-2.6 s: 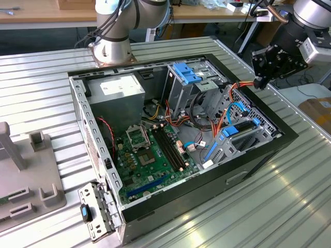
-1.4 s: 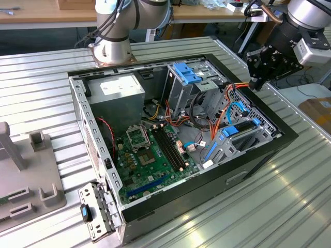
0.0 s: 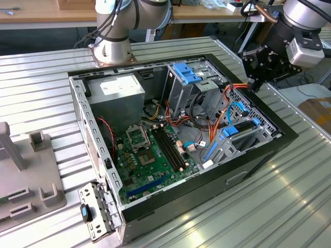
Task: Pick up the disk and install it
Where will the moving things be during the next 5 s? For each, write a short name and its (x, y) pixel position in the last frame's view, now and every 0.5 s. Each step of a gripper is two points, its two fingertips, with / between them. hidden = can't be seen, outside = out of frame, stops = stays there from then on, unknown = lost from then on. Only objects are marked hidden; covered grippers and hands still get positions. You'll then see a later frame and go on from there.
black power connector with red and orange wires: (251, 88) (251, 88) (253, 90) (253, 90) (253, 91) (252, 92) (251, 92) (250, 93) stops
black robot gripper: (250, 90)/(254, 92) (250, 90)/(255, 92) (251, 91)/(256, 93) (252, 92)/(257, 94) (251, 93)/(256, 95) (250, 94)/(255, 96) (249, 95)/(254, 97) stops

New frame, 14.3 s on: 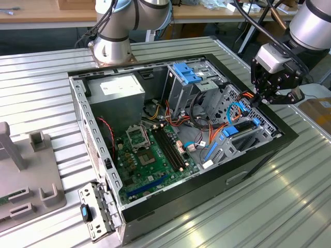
black power connector with red and orange wires: (253, 102) (253, 102) (254, 104) (254, 106) (252, 109) (249, 113) (248, 113) (246, 114) stops
black robot gripper: (252, 104)/(255, 106) (252, 104)/(255, 106) (252, 106)/(256, 109) (252, 108)/(256, 110) (250, 111)/(254, 114) (248, 115)/(251, 117) (246, 115)/(250, 117) (245, 116)/(248, 118) stops

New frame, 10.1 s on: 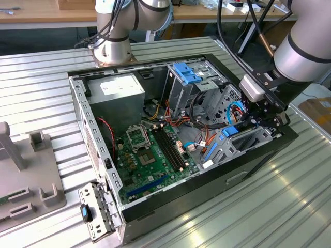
black robot gripper: (242, 119)/(245, 121) (241, 119)/(244, 121) (241, 120)/(244, 122) (241, 120)/(244, 123) (241, 120)/(244, 123) (240, 119)/(245, 124) (238, 118)/(246, 126) (240, 116)/(247, 124) (243, 115)/(250, 123) (245, 114)/(252, 122) (246, 113)/(253, 121)

